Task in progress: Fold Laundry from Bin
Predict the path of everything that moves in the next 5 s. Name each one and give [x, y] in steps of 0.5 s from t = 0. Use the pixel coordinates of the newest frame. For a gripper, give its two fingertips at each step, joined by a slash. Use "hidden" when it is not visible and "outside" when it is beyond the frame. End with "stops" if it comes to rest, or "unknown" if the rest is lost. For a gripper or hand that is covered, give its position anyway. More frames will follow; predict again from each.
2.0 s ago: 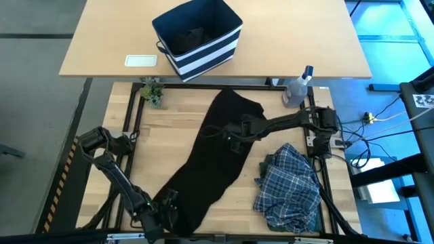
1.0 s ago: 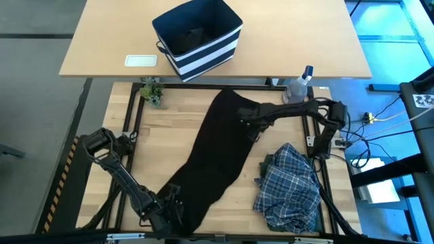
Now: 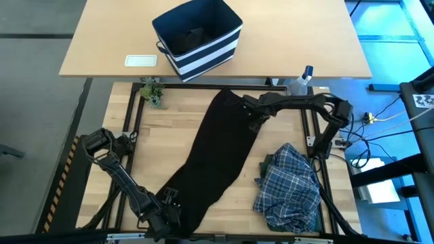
black pants: [208, 163] [208, 165] [207, 166] [207, 167] [207, 167] [207, 167] [207, 167] [207, 167] [211, 161] [214, 158] [215, 157]
robot's left gripper: [173, 214]/[173, 214] [171, 216]/[171, 216] [169, 217]/[169, 217] [174, 209]/[174, 209] [173, 208]/[173, 209] [174, 210]/[173, 213] [185, 187]/[184, 190] [193, 179]/[192, 181] [203, 179]/[203, 180] [208, 167]/[208, 168] [195, 168]/[194, 170]
robot's right gripper: [261, 117]/[261, 117] [262, 117]/[262, 117] [265, 109]/[265, 109] [255, 106]/[255, 106] [218, 160]/[218, 160] [215, 181]/[215, 179] [237, 156]/[238, 155] [237, 156]/[237, 156] [241, 143]/[242, 143] [244, 136]/[244, 136] [244, 141]/[245, 140]

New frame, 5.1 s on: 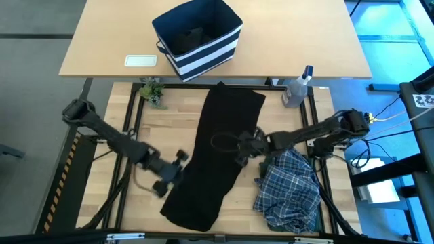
robot's left gripper: [188, 176]/[187, 178] [168, 207]/[166, 209] [171, 213]/[165, 218] [163, 201]/[156, 206] [169, 203]/[163, 206] [164, 203]/[157, 205] [172, 210]/[165, 212] [171, 211]/[167, 212] [172, 211]/[169, 212] [173, 210]/[173, 211] [170, 224]/[170, 224]
robot's right gripper: [240, 144]/[240, 144] [220, 188]/[220, 187] [216, 218]/[212, 208] [216, 214]/[210, 203] [215, 212]/[209, 200] [214, 210]/[210, 197] [213, 207]/[208, 194] [219, 216]/[212, 204] [217, 216]/[211, 205] [211, 207]/[211, 206] [212, 219]/[212, 218]

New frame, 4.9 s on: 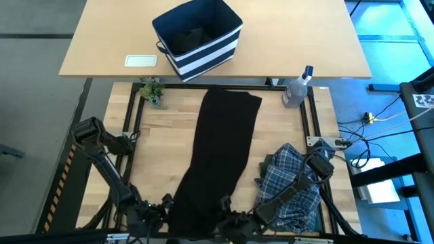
black pants: [214, 162] [214, 169] [218, 165] [218, 157] [221, 145] [225, 134] [226, 127] [227, 120] [224, 117] stops
robot's left gripper: [170, 221]/[170, 221] [175, 225]/[175, 226] [182, 209]/[182, 209] [185, 190]/[185, 190] [193, 132]/[193, 132] [200, 115]/[200, 115] [205, 107]/[205, 107] [206, 95]/[206, 95] [200, 87]/[201, 89] [205, 87]/[207, 91] [212, 118]/[212, 123]
robot's right gripper: [213, 215]/[213, 215] [210, 220]/[210, 220] [217, 211]/[217, 211] [215, 198]/[215, 198] [228, 150]/[229, 150] [234, 126]/[234, 126] [240, 118]/[240, 118] [244, 100]/[244, 100] [240, 100]/[242, 100] [239, 97]/[242, 95] [242, 97]/[245, 95]

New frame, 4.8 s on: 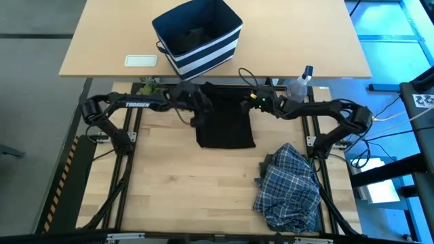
black pants: [224, 117] [224, 117] [224, 117] [224, 117] [224, 117] [224, 117] [224, 118] [221, 123] [215, 130] [212, 134] [212, 135]
robot's left gripper: [211, 105]/[212, 110] [210, 132]/[209, 137] [198, 142]/[198, 146] [198, 142]/[198, 146] [201, 141]/[201, 147] [201, 140]/[202, 145] [205, 140]/[206, 145] [199, 151]/[199, 151] [191, 168]/[191, 168] [191, 160]/[191, 161] [191, 131]/[191, 133]
robot's right gripper: [243, 96]/[246, 94] [233, 111]/[234, 109] [239, 137]/[239, 136] [248, 146]/[252, 140] [252, 147]/[256, 141] [251, 146]/[255, 142] [250, 144]/[251, 143] [256, 143]/[256, 143] [256, 143]/[256, 143] [249, 146]/[249, 144] [234, 123]/[236, 119]

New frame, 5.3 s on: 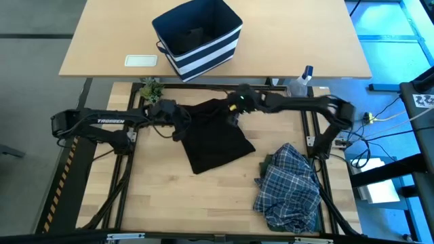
robot's left gripper: [191, 121]/[191, 122] [190, 119]/[191, 120] [194, 119]/[194, 121] [195, 120]/[195, 121] [194, 119]/[195, 120] [194, 121]/[194, 123] [188, 145]/[188, 146] [194, 141]/[191, 147] [198, 144]/[196, 148] [194, 140]/[194, 140] [186, 136]/[186, 137]
robot's right gripper: [224, 112]/[225, 107] [211, 111]/[211, 106] [207, 120]/[207, 116] [210, 111]/[210, 111] [213, 94]/[213, 94] [214, 91]/[217, 86] [213, 119]/[213, 113] [212, 134]/[213, 130] [210, 134]/[211, 130] [217, 133]/[218, 129] [225, 129]/[226, 125]

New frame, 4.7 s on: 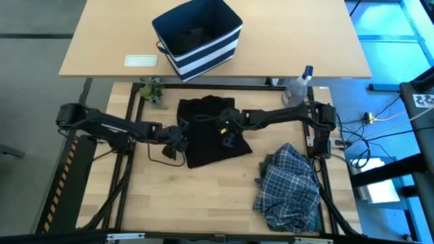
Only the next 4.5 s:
robot's left gripper: [190, 139]/[190, 139] [182, 136]/[181, 139] [185, 132]/[183, 136] [187, 126]/[185, 130] [188, 123]/[187, 127] [186, 119]/[186, 120] [188, 115]/[188, 115] [188, 139]/[188, 142] [185, 153]/[185, 158] [187, 156]/[188, 161]
robot's right gripper: [220, 131]/[221, 127] [226, 129]/[227, 125] [223, 128]/[225, 124] [223, 129]/[225, 125] [223, 129]/[225, 125] [225, 130]/[226, 126] [225, 129]/[227, 124] [225, 128]/[227, 123] [235, 143]/[236, 139] [248, 155]/[249, 149]

